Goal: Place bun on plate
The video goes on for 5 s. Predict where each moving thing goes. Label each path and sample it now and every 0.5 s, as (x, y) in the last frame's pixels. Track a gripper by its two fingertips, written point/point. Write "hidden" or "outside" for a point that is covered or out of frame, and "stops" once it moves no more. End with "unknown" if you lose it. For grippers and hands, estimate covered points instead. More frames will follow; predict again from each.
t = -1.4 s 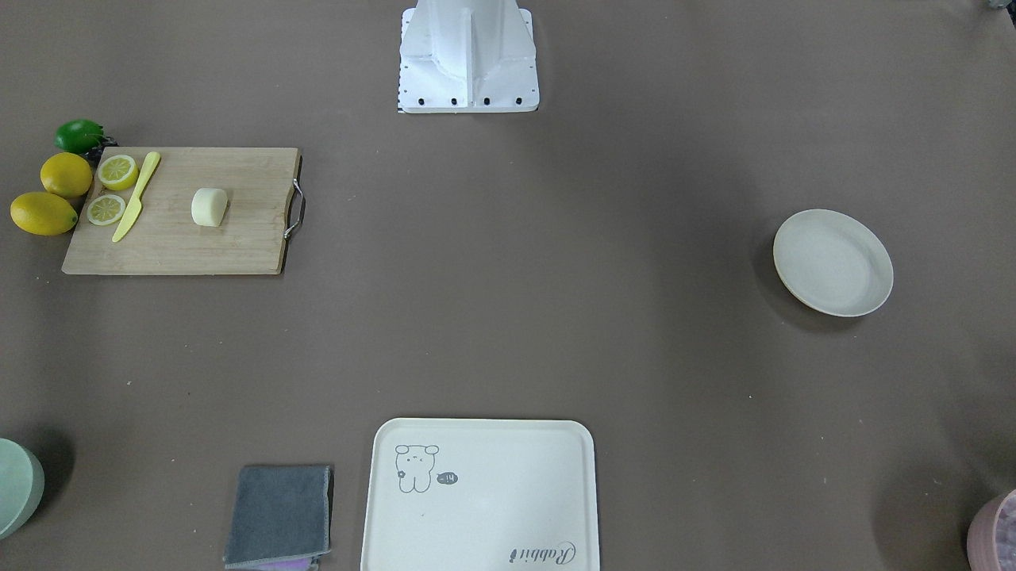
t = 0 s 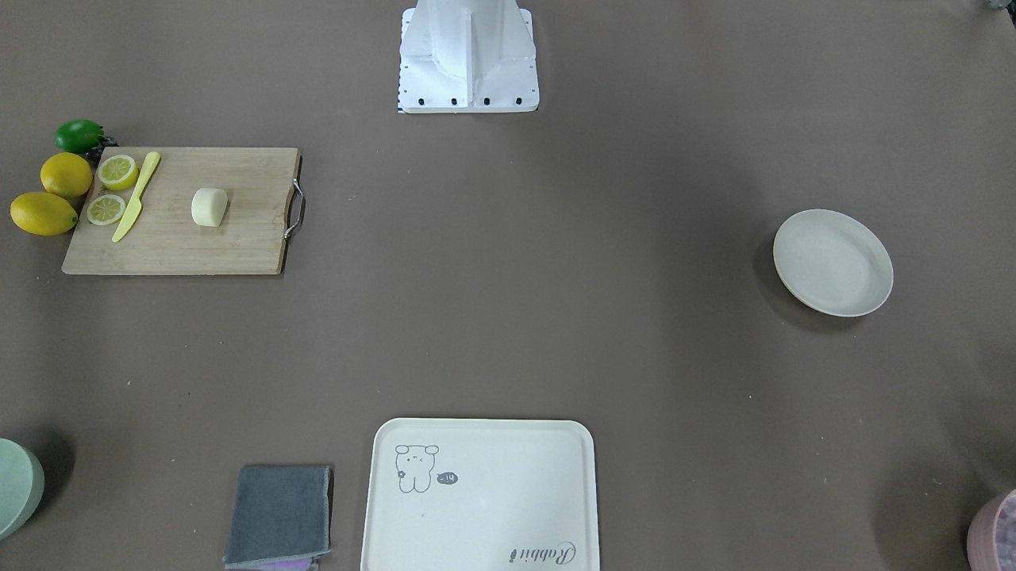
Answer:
round white plate: (833, 263) (833, 263) (833, 263) (833, 263) (833, 263) (833, 263) (833, 263) (833, 263) (827, 263) (812, 264) (779, 276)
robot's left gripper: outside outside outside outside/(990, 294) (972, 310)/(917, 297) (929, 310)/(881, 295) (903, 306)/(860, 292) (901, 305)/(860, 289) (880, 295)/(856, 283) (866, 286)/(864, 285) (857, 291)/(855, 290)

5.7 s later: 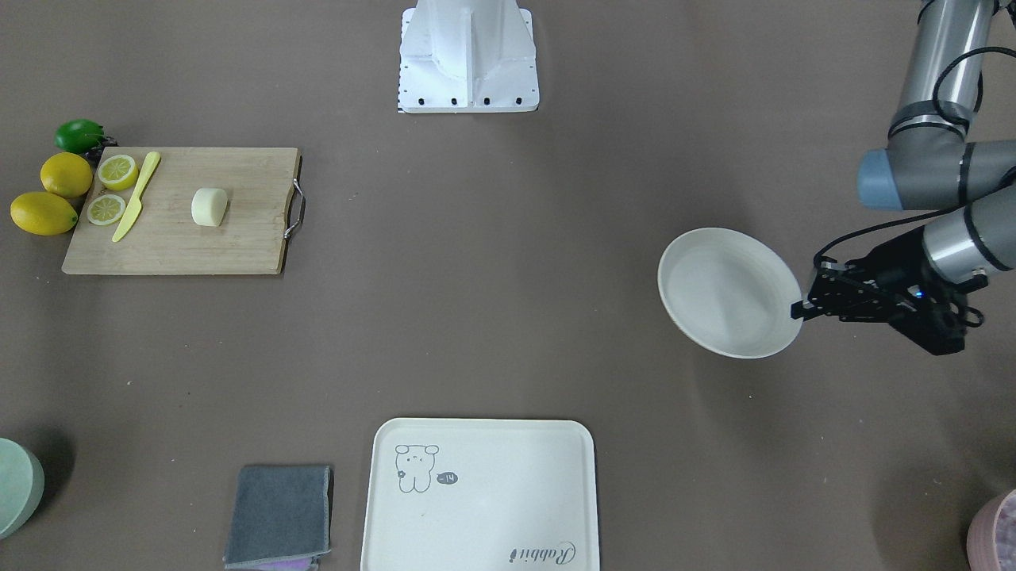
round white plate: (730, 293) (591, 275) (490, 263) (469, 262) (461, 261) stops
robot's left gripper: (747, 320)/(744, 318) (625, 301)/(622, 300) (543, 268)/(540, 266) (527, 255)/(513, 248) (574, 278)/(523, 255) (686, 322)/(629, 294) (799, 352)/(736, 325) (836, 328)/(774, 303) (841, 321)/(778, 296) (844, 325)/(781, 301) (847, 331)/(782, 308)
robot's right gripper: outside outside outside outside outside outside (115, 294)/(49, 297) (170, 225)/(110, 229) (211, 208)/(153, 211) (221, 204)/(164, 206) (228, 203)/(181, 205)

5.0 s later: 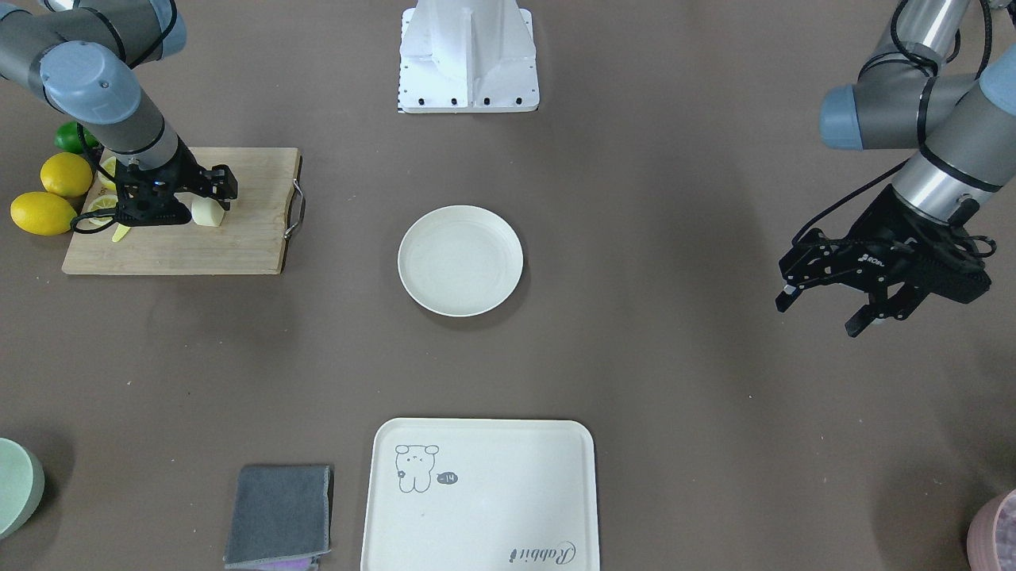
pale steamed bun: (208, 208) (208, 207) (220, 210) (267, 216) (344, 224) (421, 232) (441, 243) (436, 255) stops
robot's left gripper: (847, 331)/(783, 308) (857, 333)/(791, 312) (856, 334)/(790, 313) (849, 332)/(784, 310) (844, 332)/(780, 311) (844, 332)/(780, 311) (845, 332)/(781, 312) (845, 332)/(781, 311) (843, 331)/(779, 310) (863, 336)/(797, 316) (974, 351)/(904, 342)
robot's right gripper: (228, 203)/(181, 205) (217, 205)/(206, 205) (230, 208)/(222, 209) (320, 219)/(314, 220) (406, 222)/(401, 224) (440, 230)/(436, 231) (459, 230)/(447, 235) (483, 214)/(433, 233) (484, 212)/(430, 234) (451, 233)/(391, 257) (311, 289)/(237, 313)

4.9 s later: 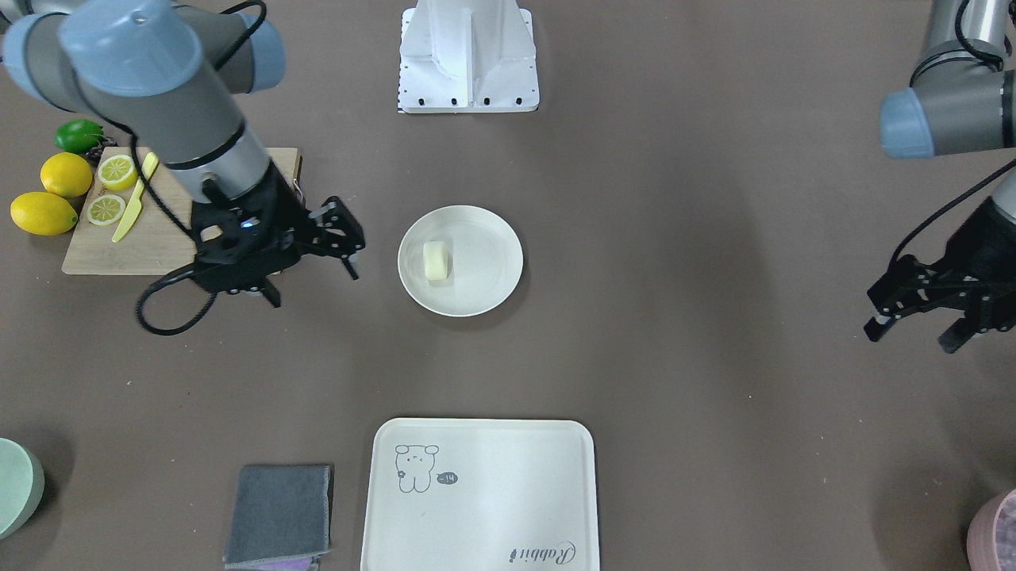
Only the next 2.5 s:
robot's left gripper: (943, 347)/(873, 335) outside/(1013, 365) outside outside outside outside
robot's right gripper: (352, 277)/(282, 302) (142, 316)/(58, 337) outside outside outside outside

